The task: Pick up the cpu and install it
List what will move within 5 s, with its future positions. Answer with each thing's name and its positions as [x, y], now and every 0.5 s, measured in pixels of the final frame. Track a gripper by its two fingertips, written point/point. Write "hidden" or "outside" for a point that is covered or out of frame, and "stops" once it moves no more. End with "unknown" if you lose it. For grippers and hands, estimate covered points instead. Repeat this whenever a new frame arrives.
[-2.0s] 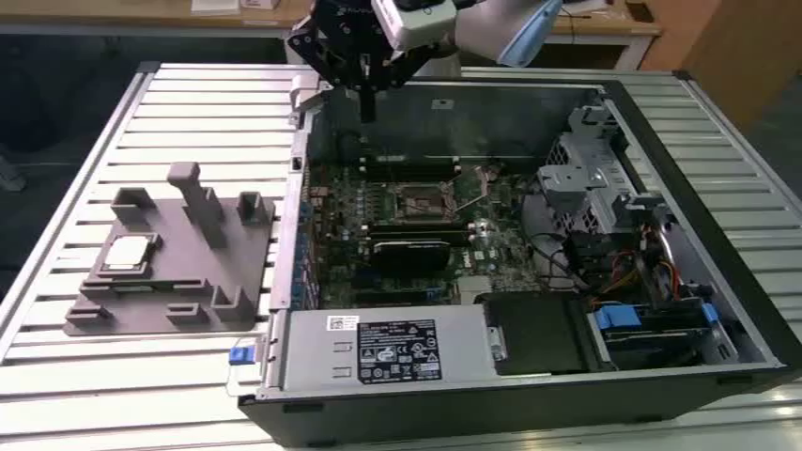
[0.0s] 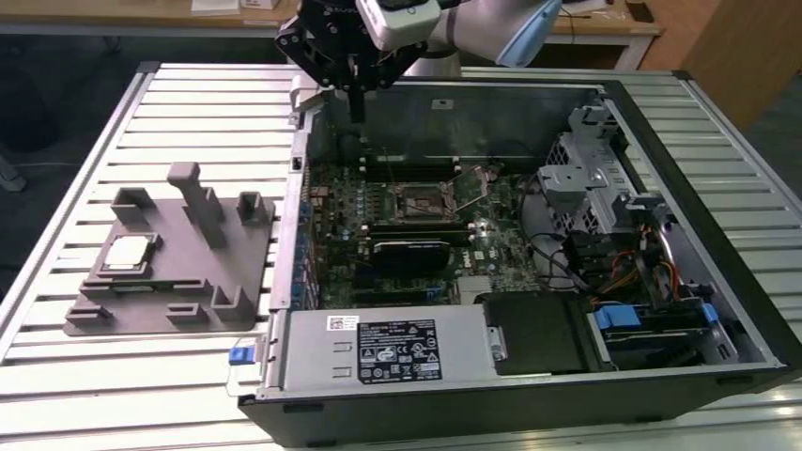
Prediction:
gripper: [362, 124]/[361, 124] [357, 124]/[356, 124] [352, 124]/[352, 124] [349, 124]/[349, 124] [347, 125]/[346, 125] [343, 125]/[342, 124] [337, 125]/[336, 125] [328, 125]/[327, 125] [319, 125]/[319, 125] [308, 125]/[307, 125] [292, 126]/[291, 126]

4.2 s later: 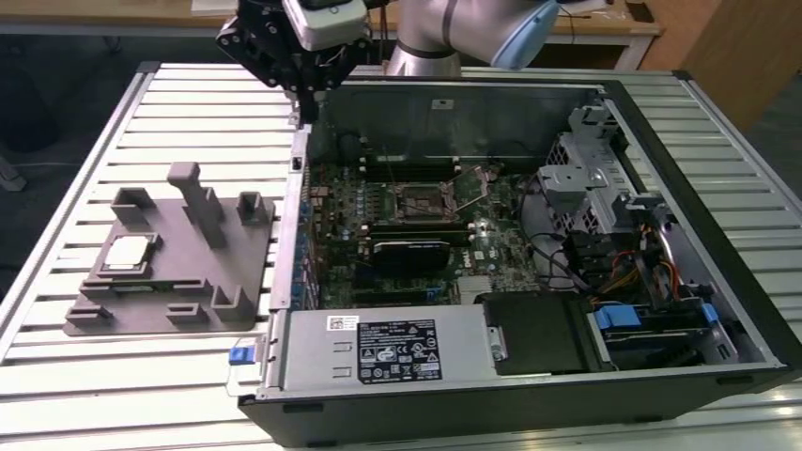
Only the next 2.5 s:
gripper: [316, 125]/[315, 125] [302, 125]/[301, 125] [285, 126]/[285, 126] [272, 126]/[271, 126] [260, 127]/[259, 127] [250, 127]/[249, 127]

